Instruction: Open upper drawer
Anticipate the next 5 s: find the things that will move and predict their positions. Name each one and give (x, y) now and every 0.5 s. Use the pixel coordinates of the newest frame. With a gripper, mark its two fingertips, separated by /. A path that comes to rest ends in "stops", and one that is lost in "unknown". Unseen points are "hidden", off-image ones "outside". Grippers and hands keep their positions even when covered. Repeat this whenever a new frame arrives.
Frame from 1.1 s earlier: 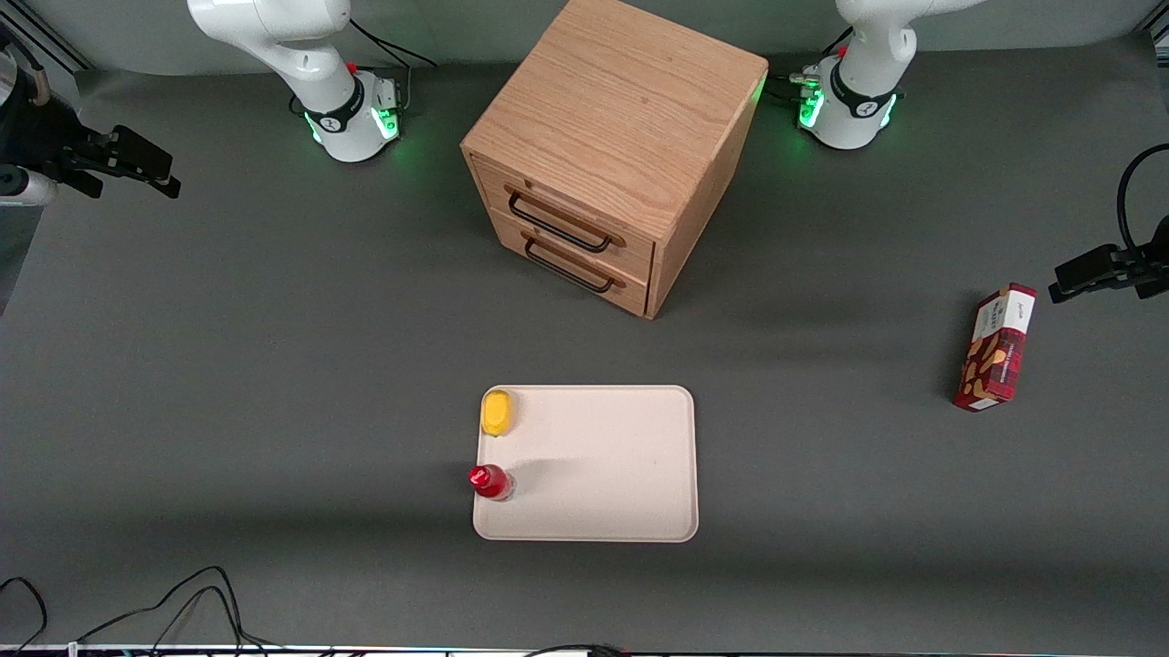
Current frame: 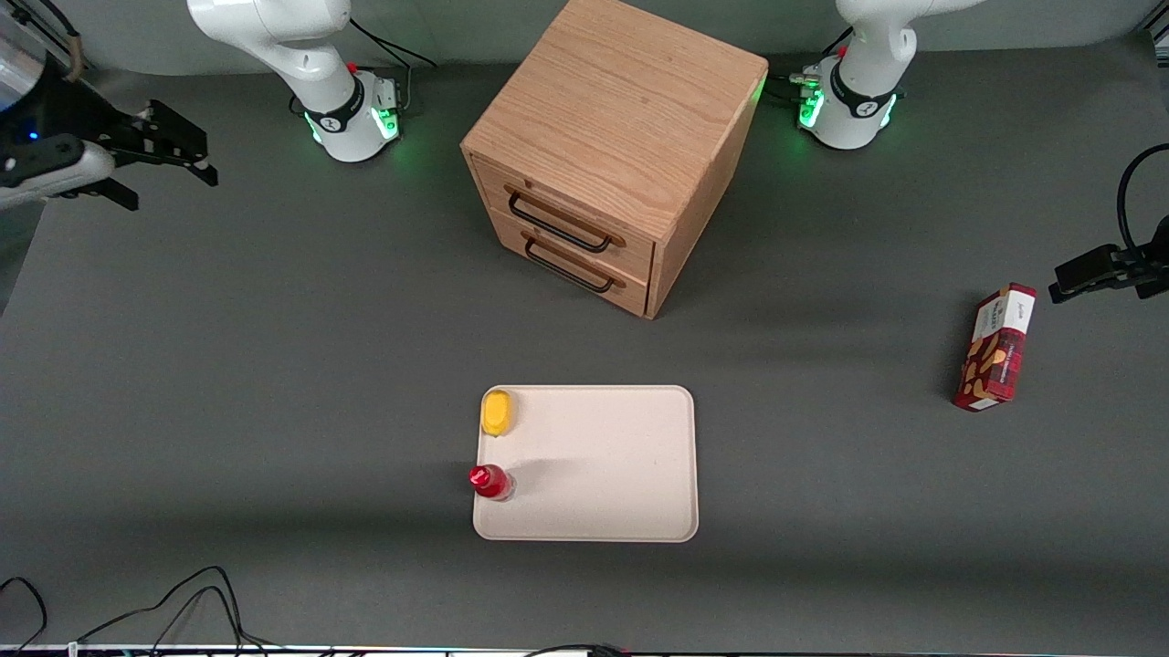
wooden upper drawer with black handle: (603, 159) (603, 159) (603, 159) (600, 163) (594, 173) (588, 183) (575, 203) (556, 233) (538, 259) (532, 270) (532, 270)
gripper: (144, 206)/(216, 182) (344, 240)/(388, 185) (502, 261)/(526, 205) (529, 273)/(552, 222) (536, 265)/(558, 215) (529, 283)/(552, 234) (503, 328)/(531, 281) (484, 353)/(513, 306) (455, 380)/(487, 334) (427, 389)/(460, 343) (357, 365)/(402, 309)

